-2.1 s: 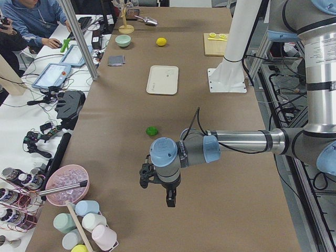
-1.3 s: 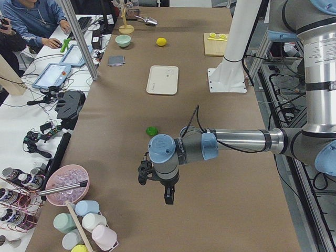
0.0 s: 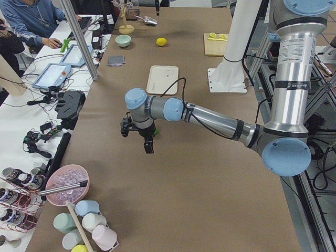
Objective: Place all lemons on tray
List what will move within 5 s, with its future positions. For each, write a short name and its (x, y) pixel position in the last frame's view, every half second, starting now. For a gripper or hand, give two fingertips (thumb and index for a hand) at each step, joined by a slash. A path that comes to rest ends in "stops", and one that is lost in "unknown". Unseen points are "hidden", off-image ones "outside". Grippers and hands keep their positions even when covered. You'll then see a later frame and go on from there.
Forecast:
green lime: (152, 131) (152, 131) (152, 131) (152, 131) (152, 131) (152, 131) (151, 132) (151, 129) (150, 122) (149, 114) (149, 100)
yellow lemon: (161, 41) (161, 41) (161, 41) (161, 41) (161, 41) (161, 41) (161, 41) (159, 42) (155, 48) (150, 53) (151, 60)
left gripper: (150, 153)/(151, 146) (152, 136)/(153, 131) (154, 126)/(154, 121) (152, 129)/(153, 124) (151, 133)/(152, 128) (153, 135)/(153, 130) (153, 135)/(153, 131) (152, 133)/(153, 129) (151, 125)/(152, 120) (150, 116)/(151, 112) (151, 103)/(151, 99)
right gripper: (158, 15)/(158, 13) (157, 25)/(158, 23) (158, 34)/(158, 32) (160, 40)/(160, 37) (161, 43)/(161, 41) (162, 45)/(162, 41) (162, 44)/(162, 41) (161, 44)/(160, 41) (157, 50)/(153, 47) (154, 55)/(146, 52) (156, 60)/(146, 58)

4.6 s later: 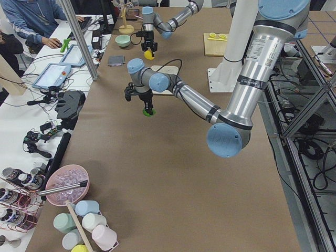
green lime: (149, 112) (149, 97) (150, 82) (151, 75) (154, 75) (156, 77) (159, 81) (161, 85) stops
yellow lemon: (149, 55) (152, 61) (155, 68) (156, 71) (156, 71) (156, 71) (156, 71) (156, 71) hidden hidden (156, 71)
left gripper: (150, 114)/(151, 110) (151, 99)/(152, 95) (152, 84)/(152, 81) (154, 77)/(154, 73) (158, 77)/(158, 73) (160, 79)/(160, 75) (163, 82)/(163, 78) (165, 86)/(165, 82) (162, 88)/(163, 84) (156, 103)/(156, 98) (148, 126)/(149, 120)
right gripper: (153, 56)/(144, 54) (157, 61)/(147, 60) (161, 66)/(149, 66) (162, 64)/(150, 63) (158, 53)/(148, 51) (157, 44)/(150, 41) (159, 35)/(154, 33) (161, 27)/(158, 25) (158, 18)/(157, 16) (156, 12)/(156, 10) (156, 9)/(156, 7)
hand on the left: (57, 40)/(61, 44) (57, 40)/(61, 44) (56, 39)/(61, 43) (56, 36)/(60, 40) (55, 28)/(58, 33) (55, 25)/(58, 30) (56, 26)/(59, 30) (57, 27)/(60, 30) (57, 26)/(60, 30) outside outside
hand on the right: (79, 20)/(84, 20) (73, 18)/(77, 18) (66, 16)/(70, 16) (62, 16)/(67, 16) (62, 17)/(67, 18) (63, 18)/(68, 19) (63, 18)/(67, 19) (63, 17)/(67, 18) (63, 17)/(67, 18) (67, 13)/(70, 14) (74, 7)/(77, 8)

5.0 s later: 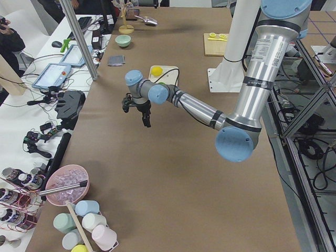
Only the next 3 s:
left gripper: (148, 127)/(148, 122) (154, 148)/(155, 142) (161, 169)/(162, 162) (166, 186)/(167, 178) (165, 191)/(166, 183) (165, 195)/(165, 187) (164, 200)/(164, 191)

